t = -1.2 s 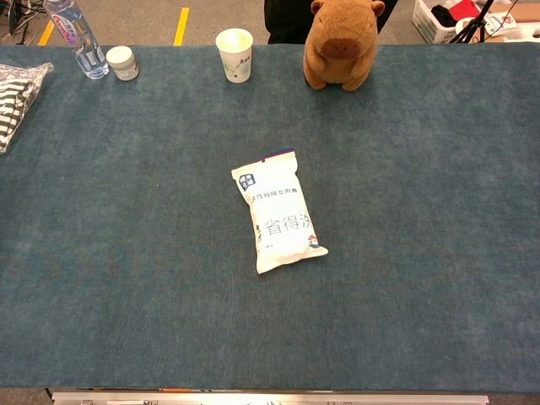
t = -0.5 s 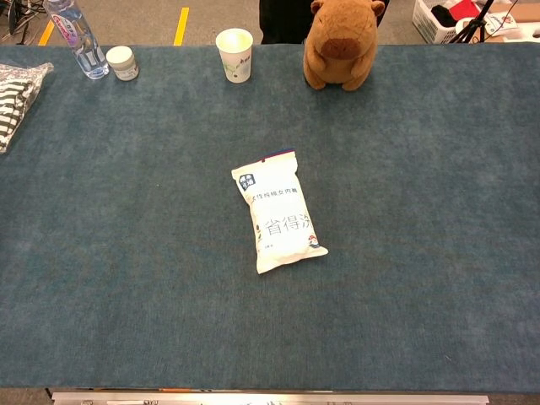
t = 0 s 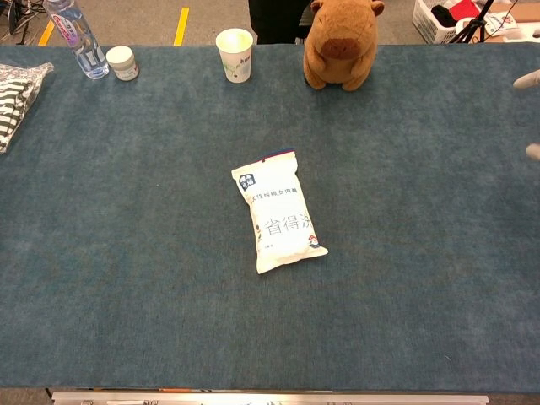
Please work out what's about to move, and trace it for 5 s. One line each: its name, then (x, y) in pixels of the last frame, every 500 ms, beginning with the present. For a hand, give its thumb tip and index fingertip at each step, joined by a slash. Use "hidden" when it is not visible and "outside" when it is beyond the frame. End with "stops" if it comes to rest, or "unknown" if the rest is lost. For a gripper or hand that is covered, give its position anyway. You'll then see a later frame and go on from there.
five-fingered robot hand: (528, 150)/(515, 85) (529, 122)/(481, 91) (472, 130)/(424, 122) (380, 150)/(336, 154) (343, 179)/(307, 191) (332, 194)/(301, 208) (328, 196)/(299, 211) (328, 194)/(298, 209) (331, 203)/(301, 218) (364, 140)/(324, 152) (478, 82)/(445, 104)

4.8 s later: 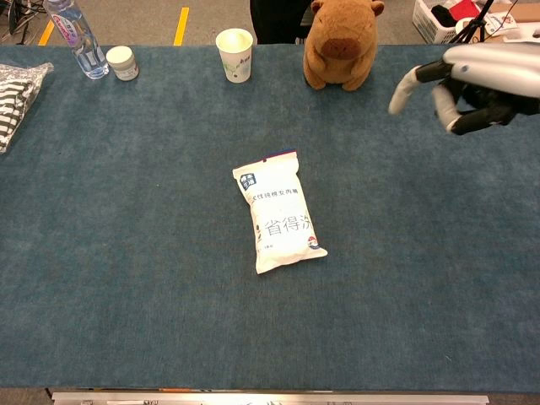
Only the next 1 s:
five-fingered robot hand: (437, 89)/(392, 112) (538, 72)/(525, 91) (538, 122)/(532, 139)

